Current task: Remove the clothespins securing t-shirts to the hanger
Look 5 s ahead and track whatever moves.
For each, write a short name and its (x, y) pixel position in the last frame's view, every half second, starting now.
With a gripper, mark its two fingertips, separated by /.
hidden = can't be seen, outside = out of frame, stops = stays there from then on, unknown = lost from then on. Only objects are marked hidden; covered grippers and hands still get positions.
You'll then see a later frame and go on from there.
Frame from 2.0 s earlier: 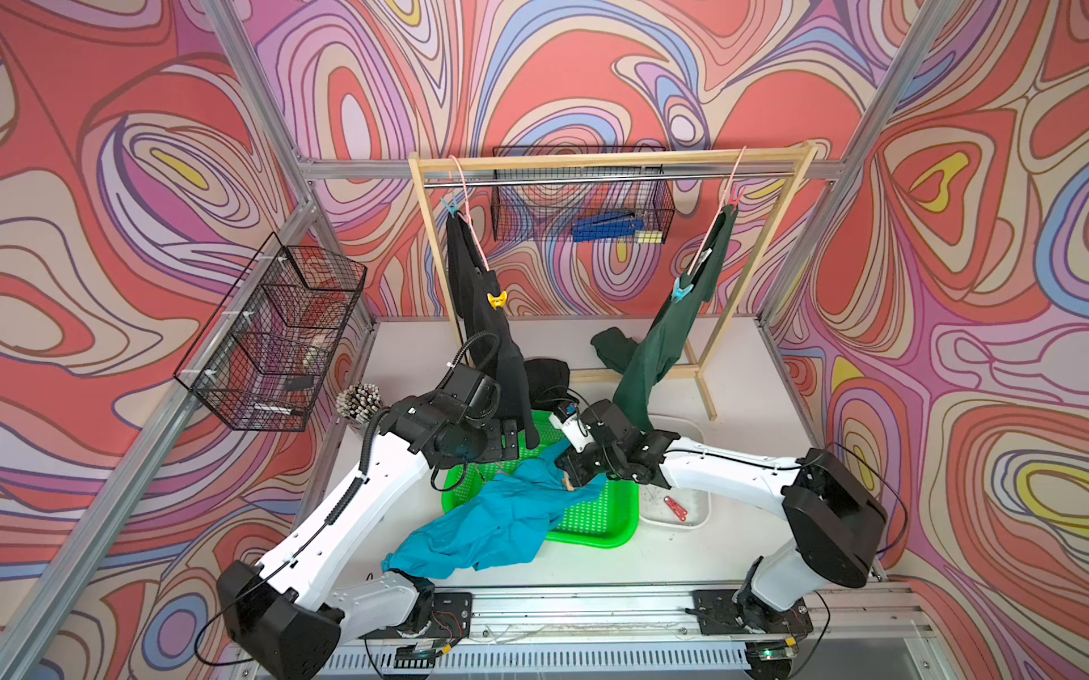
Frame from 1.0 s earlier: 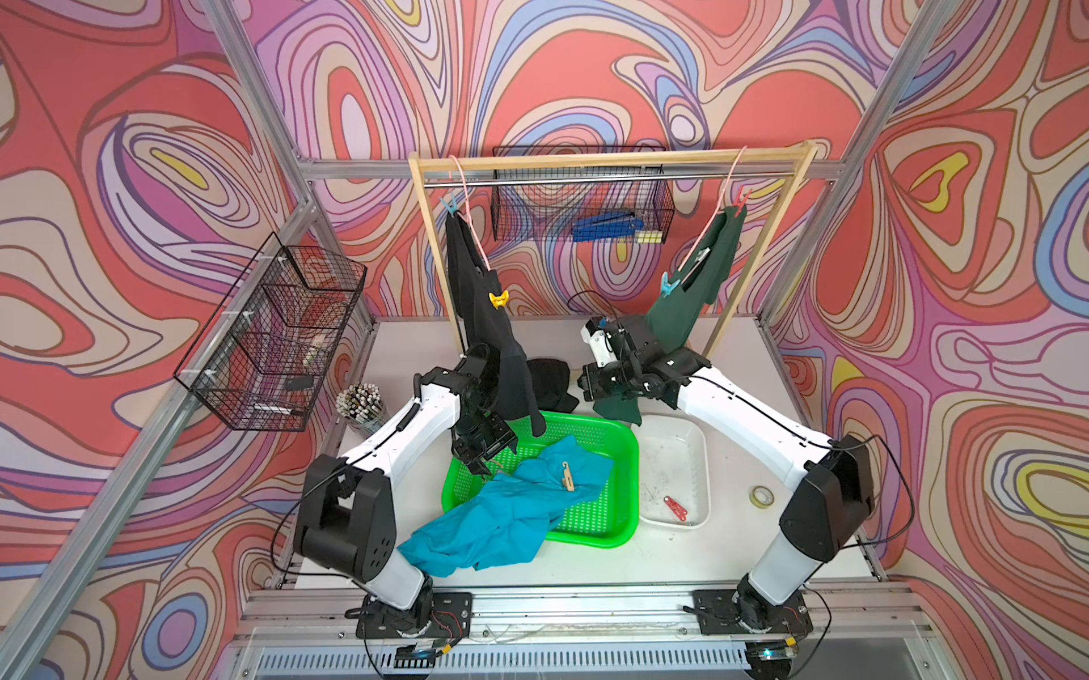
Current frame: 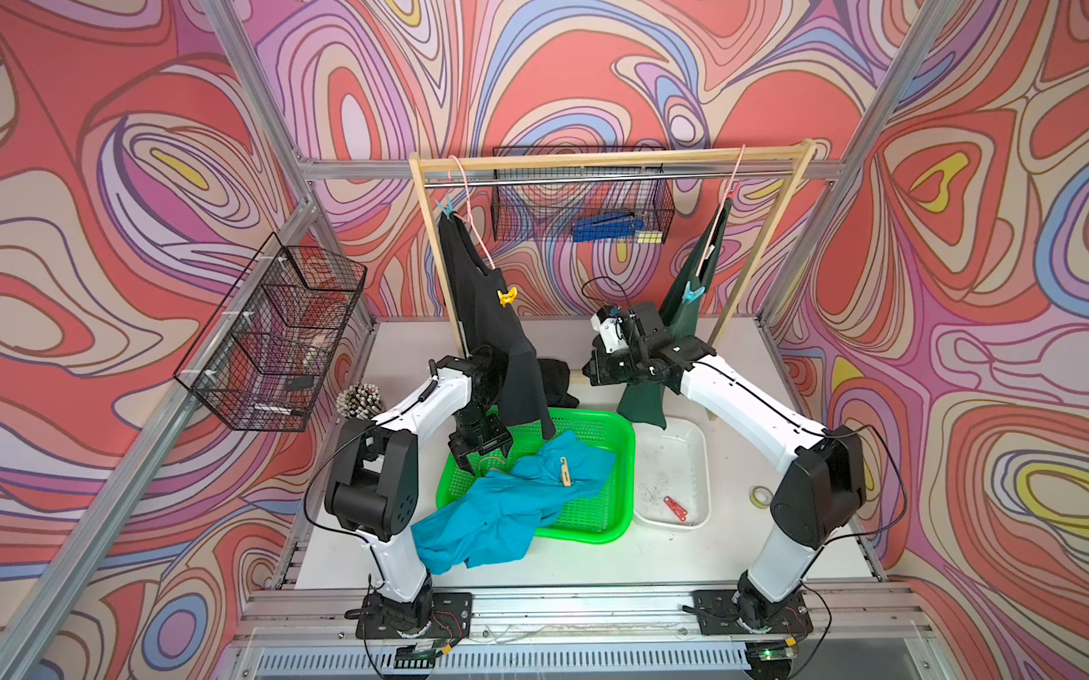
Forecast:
teal t-shirt: (505, 507) (502, 502) (502, 504) (500, 498) (495, 490) (487, 499) (487, 501) (483, 499) (480, 497) (483, 483) (481, 484)
pink wire hanger: hidden hidden hidden hidden (490, 459) (485, 466) (480, 466) (472, 458) (484, 450) (496, 435) (494, 441)
light orange clothespin: (565, 471) (560, 469) (563, 476) (569, 482) (565, 479) (562, 480) (560, 460) (551, 445) (577, 444) (594, 440) (598, 450)
robot's left gripper: (476, 474)/(505, 459) (477, 479)/(505, 467) (476, 493)/(499, 484) (495, 477)/(497, 476) (497, 436)/(499, 435) (489, 447)/(491, 446) (495, 441)/(496, 441) (476, 436)/(478, 436) (500, 430)/(502, 431) (526, 401)/(527, 403) (529, 414)/(530, 416)
robot's right gripper: (584, 371)/(585, 371) (583, 373)/(584, 373) (582, 372)/(583, 372) (585, 370)/(585, 370) (590, 365)/(590, 364) (586, 387)/(589, 386) (557, 396)/(562, 395) (568, 407)/(575, 407) (574, 412)/(592, 411) (590, 420)/(615, 409) (594, 439)/(608, 408)

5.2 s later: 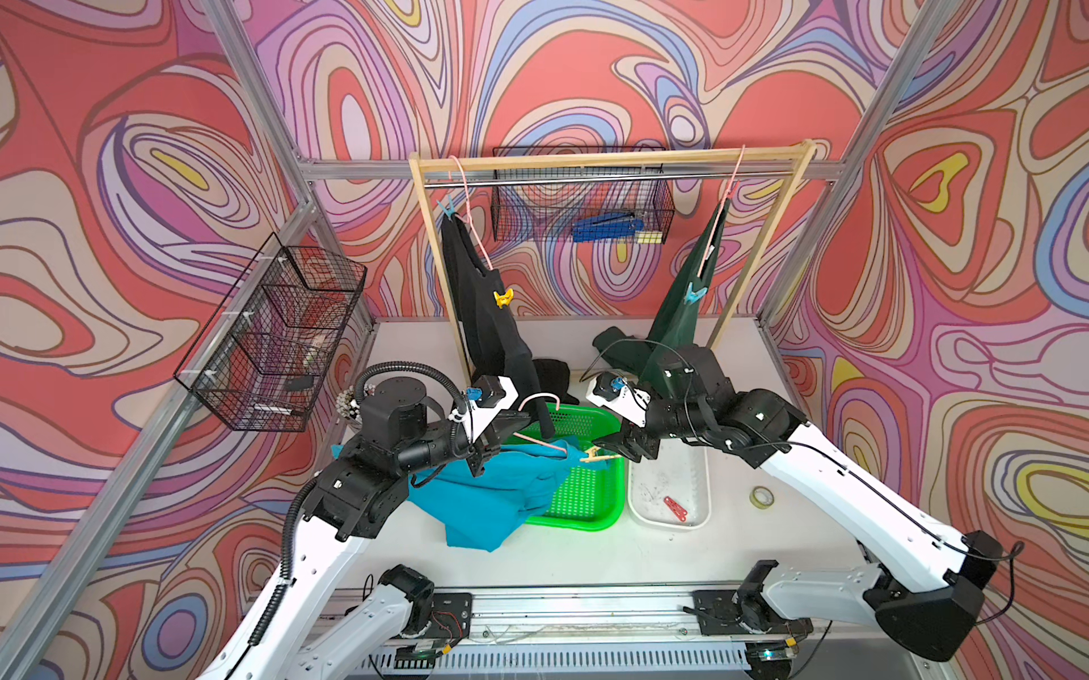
pink wire hanger: (492, 445) (492, 445) (492, 445) (492, 445) (492, 445) (492, 442) (494, 437) (495, 427) (493, 411) (487, 394) (485, 398)
light orange clothespin: (599, 456) (597, 457) (596, 457) (597, 459) (599, 459) (636, 447) hidden (654, 485) (662, 481) stops
robot's left gripper: (528, 417)/(529, 420) (528, 419)/(529, 421) (528, 419)/(530, 421) (529, 418)/(530, 420) (529, 417)/(530, 419) (527, 414)/(528, 416) (527, 410)/(528, 412) (527, 400)/(529, 402) (520, 379)/(521, 381) (511, 364)/(513, 365) (509, 366)/(511, 367)
robot's right gripper: (594, 442)/(603, 408) (590, 460)/(594, 431) (600, 478)/(602, 449) (600, 463)/(601, 453) (604, 461)/(605, 453) (640, 451)/(644, 445) (652, 455)/(662, 449) (656, 453)/(680, 439) (634, 429)/(662, 415) (619, 418)/(649, 401) (600, 425)/(627, 406)

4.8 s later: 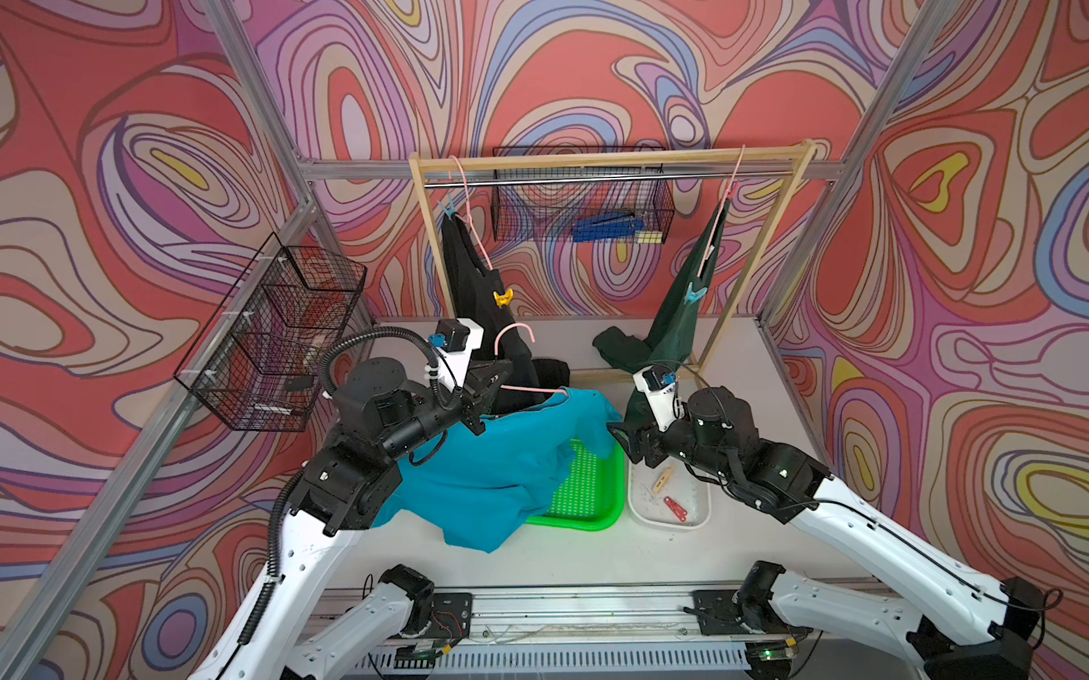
teal t-shirt: (482, 466) (476, 471) (475, 473) (476, 474) (477, 475) (479, 475) (486, 468) (492, 462) (499, 455) stops
pink wire hanger: (487, 394) (482, 403) (478, 406) (471, 412) (465, 418) (462, 419) (477, 398) (497, 374) (522, 353) (552, 338) (568, 332)
robot's left gripper: (511, 364)/(512, 366) (507, 371)/(509, 373) (505, 375)/(507, 377) (491, 386)/(493, 388) (479, 396)/(482, 398) (469, 398)/(471, 399) (473, 377)/(475, 378) (500, 343)/(502, 344) (521, 319)/(523, 319) (544, 302)/(546, 303) (558, 286)/(560, 287)
robot's right gripper: (608, 425)/(635, 406) (588, 425)/(613, 406) (599, 408)/(602, 406) (619, 406)/(620, 405) (619, 413)/(620, 412) (612, 416)/(613, 416) (598, 418)/(599, 418) (576, 427)/(578, 425) (564, 432)/(571, 427) (552, 441)/(562, 431) (534, 457)/(554, 434)

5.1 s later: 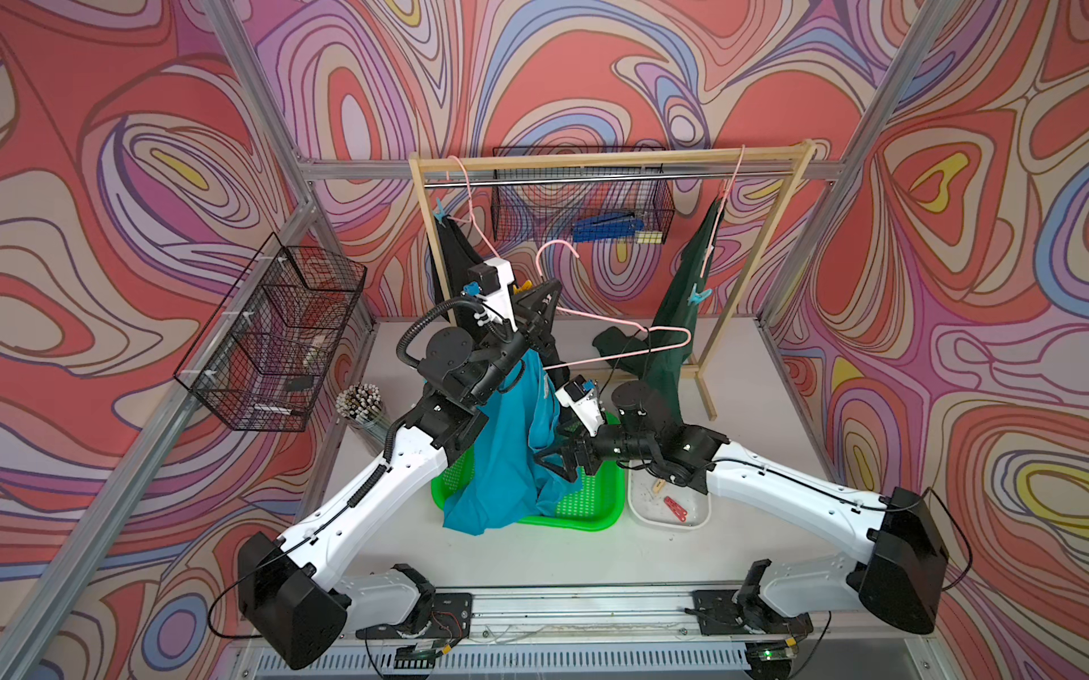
teal t-shirt: (502, 450) (499, 457) (496, 464) (492, 469) (490, 471) (490, 472) (489, 477) (487, 481) (486, 470) (485, 462) (492, 454)
pink wire hanger: (570, 331) (544, 340) (517, 348) (502, 354) (490, 358) (483, 361) (487, 365) (493, 370) (481, 374) (469, 371) (451, 364)
robot's left gripper: (557, 281)/(559, 281) (545, 260)/(547, 261) (473, 303)/(475, 303) (470, 319)/(472, 319) (446, 325)/(447, 324) (437, 331)/(438, 330) (443, 330)/(444, 329) (438, 327)/(440, 325) (436, 324)/(437, 323) (425, 322)/(427, 320) (401, 321)/(402, 319)
robot's right gripper: (534, 458)/(556, 432) (547, 453)/(571, 426) (549, 458)/(574, 432) (534, 454)/(558, 428) (487, 453)/(514, 424) (478, 437)/(487, 428) (462, 457)/(462, 456) (472, 468)/(473, 467) (510, 465)/(511, 464) (516, 495)/(529, 480) (541, 486)/(557, 462)

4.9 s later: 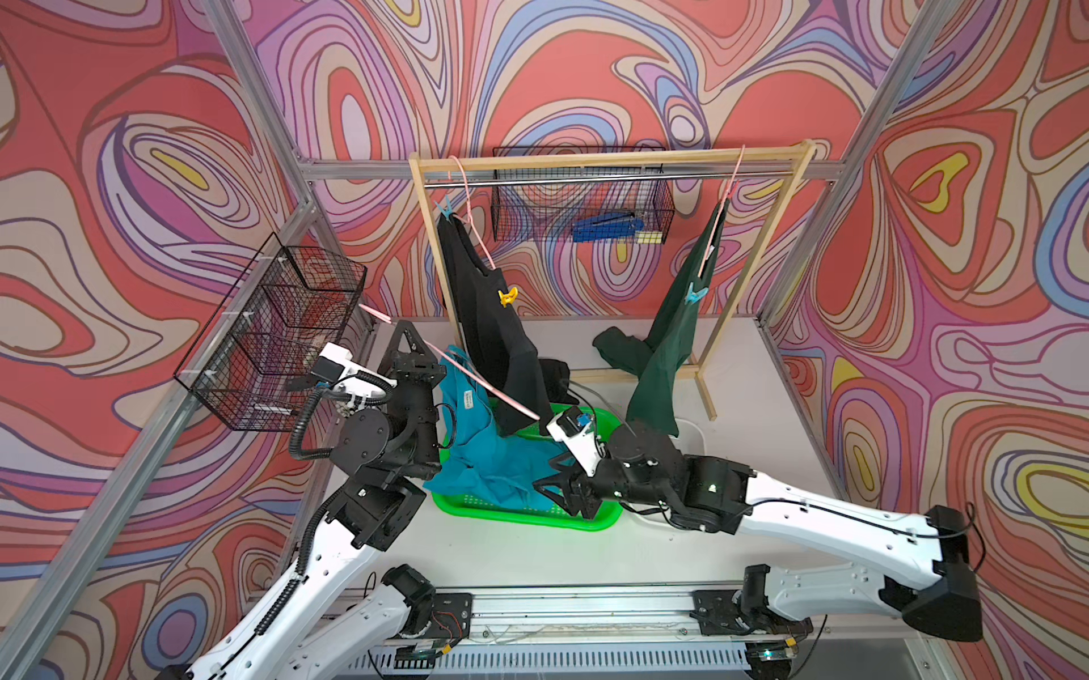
pink wire hanger: (451, 364) (451, 365) (469, 382) (473, 423) (466, 482) (467, 506) (470, 511) (473, 515) (471, 517) (464, 514) (459, 491)
robot's left gripper: (405, 321)/(406, 320) (407, 324)/(408, 323) (436, 343)/(437, 342) (442, 359)/(444, 358) (482, 396)/(484, 397) (502, 421)/(503, 422) (511, 430)/(512, 432) (514, 428)/(514, 430) (515, 430)/(515, 431) (514, 427)/(515, 429) (482, 400)/(507, 422)
robot's right gripper: (534, 485)/(549, 465) (550, 480)/(567, 454) (553, 443)/(570, 416) (561, 457)/(576, 430) (559, 471)/(576, 446) (542, 453)/(553, 437) (545, 463)/(553, 446) (544, 460)/(551, 442) (544, 454)/(549, 440) (547, 446)/(547, 444) (586, 448)/(587, 446)

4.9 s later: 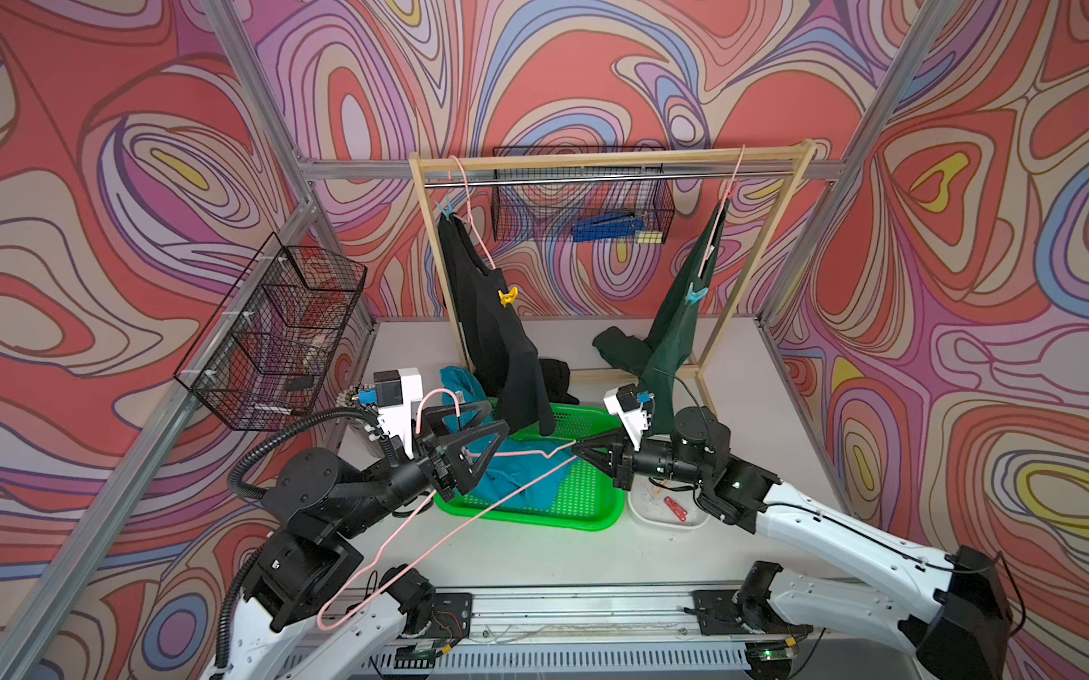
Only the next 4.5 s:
pink wire hanger: (442, 501) (524, 450) (630, 364) (653, 371) (725, 345) (685, 347) (653, 302) (623, 246) (589, 236) (570, 245)
robot's left gripper: (492, 404)/(508, 424) (447, 386)/(491, 399) (445, 390)/(494, 397) (448, 391)/(498, 397) (446, 390)/(497, 396) (450, 393)/(500, 399) (461, 409)/(509, 414) (463, 412)/(510, 417) (453, 420)/(501, 422) (442, 431)/(491, 422)
robot's right gripper: (573, 447)/(574, 445) (649, 451)/(651, 449) (708, 442)/(711, 442) (738, 444)/(741, 443) (787, 428)/(790, 428) (759, 414)/(762, 413) (688, 379)/(690, 378) (700, 328)/(702, 327) (662, 299)/(665, 298) (645, 320)/(664, 316)

